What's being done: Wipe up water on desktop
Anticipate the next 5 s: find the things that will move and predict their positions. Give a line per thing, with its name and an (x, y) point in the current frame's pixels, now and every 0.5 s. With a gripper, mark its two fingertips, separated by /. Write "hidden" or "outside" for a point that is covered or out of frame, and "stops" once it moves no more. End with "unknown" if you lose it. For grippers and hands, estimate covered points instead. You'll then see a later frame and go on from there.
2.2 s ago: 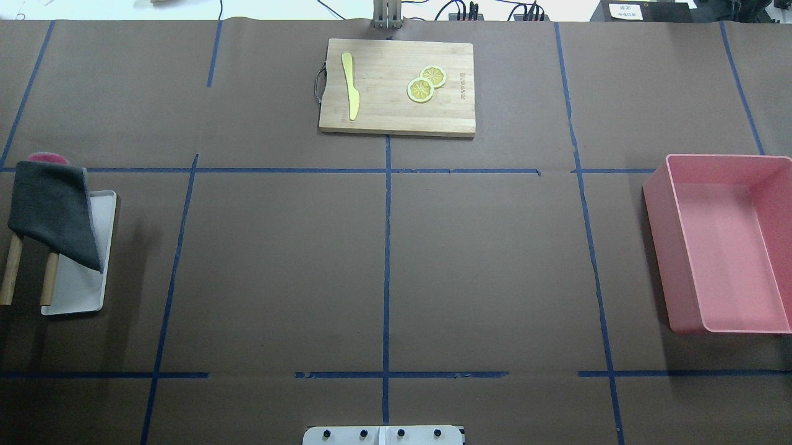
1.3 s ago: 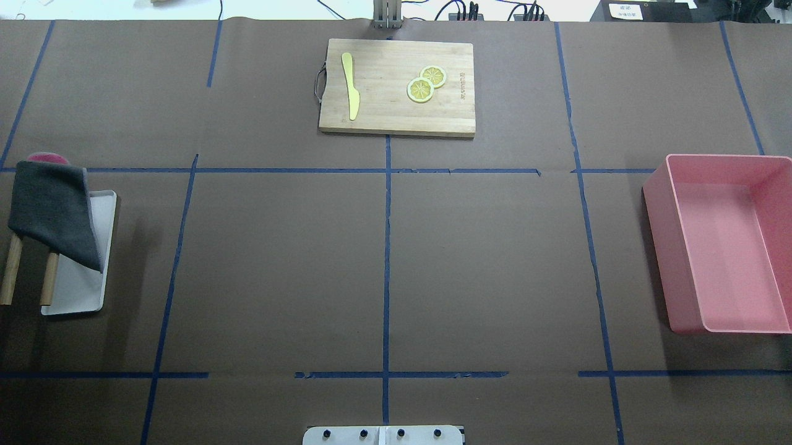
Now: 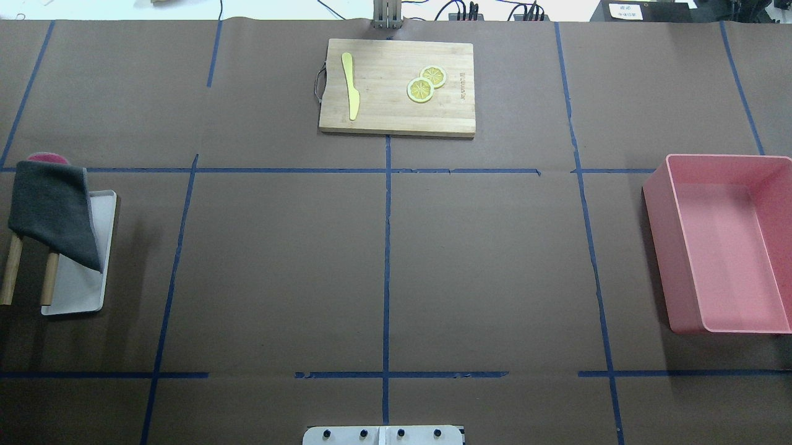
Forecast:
dark grey cloth: (54, 210) (54, 210) (54, 210) (54, 210) (54, 210) (52, 209) (49, 209) (54, 190) (68, 155) (82, 120) (130, 106)
robot's left gripper: outside outside/(20, 181) (2, 199)/(35, 191) (11, 200)/(36, 194) (12, 200)/(34, 194) (17, 201)/(29, 198) (20, 200)/(21, 200) outside outside (36, 76)/(38, 74) (130, 97)/(131, 96)
robot's right gripper: outside outside outside outside outside outside outside outside (732, 115)/(775, 109) (640, 105)/(682, 97) (541, 98)/(588, 87)

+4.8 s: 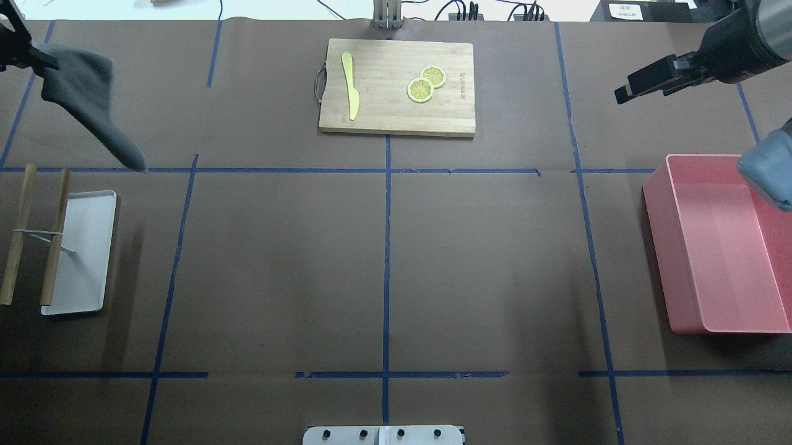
dark grey cloth: (89, 100) (182, 113) (275, 127) (341, 140) (372, 162) (391, 178) (397, 191) (398, 193) (397, 194) stops
robot's left gripper: (83, 81)/(84, 79) (188, 107)/(190, 106) (274, 101)/(275, 100) (319, 120)/(320, 119) (354, 133)/(355, 131) (380, 163)/(381, 161) (387, 179)/(389, 177) (386, 180)/(388, 178) (385, 180)/(387, 178) (377, 190)/(394, 166) (362, 199)/(396, 151)
robot's right gripper: (591, 95)/(636, 86) (488, 116)/(539, 102) (434, 158)/(485, 138) (395, 196)/(444, 165) (387, 218)/(434, 183) (384, 223)/(430, 188) (384, 224)/(430, 189) (394, 211)/(414, 197) (403, 205)/(404, 204) stops

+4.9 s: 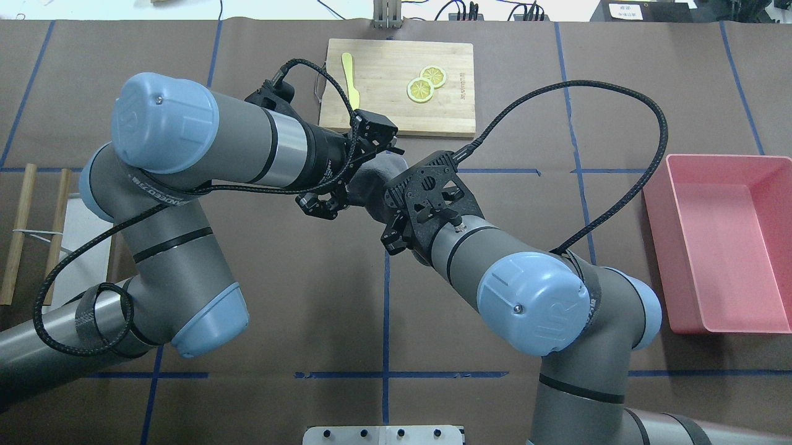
dark grey cloth: (391, 195) (400, 199) (409, 201) (446, 207) (504, 221) (544, 238) (555, 253) (546, 281) (524, 293) (506, 296) (518, 278)
robot's left gripper: (363, 199)/(397, 152) (328, 166)/(361, 116) (205, 108)/(245, 73) (70, 81)/(124, 66) outside/(35, 97) outside outside outside outside outside outside
robot's right gripper: (402, 204)/(403, 203) (413, 204)/(415, 203) (425, 205)/(427, 204) (456, 206)/(458, 205) (508, 217)/(510, 216) (555, 220)/(556, 219) (563, 246)/(565, 245) (536, 270)/(538, 269) (508, 280)/(509, 279) (482, 283)/(484, 283) (470, 281)/(471, 281)

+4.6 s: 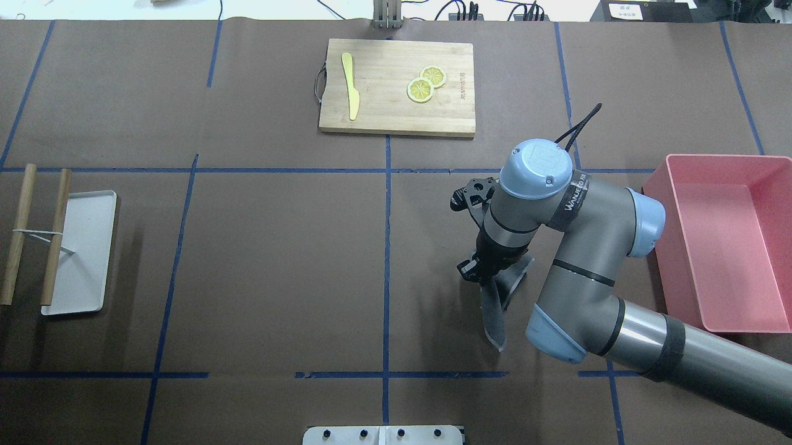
dark grey cloth: (501, 297) (524, 270) (547, 244) (561, 225) (533, 243) (476, 278) (454, 284) (486, 206) (585, 186) (731, 205) (760, 210)
robot's right gripper: (474, 287)/(475, 286) (477, 270)/(478, 270) (521, 231)/(522, 231) (555, 207)/(556, 206) (517, 227)/(518, 227) (458, 267)/(460, 267) (443, 258)/(445, 258) (484, 196)/(486, 195) (591, 171)/(593, 171) (736, 191)/(738, 190) (791, 207)/outside

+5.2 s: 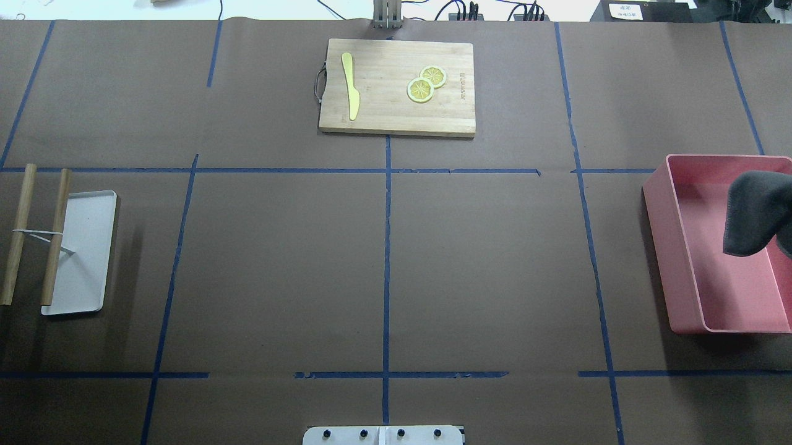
dark grey cloth: (765, 214) (728, 242) (713, 253) stops
robot's right gripper: outside (783, 213)/outside outside outside outside outside outside outside stops

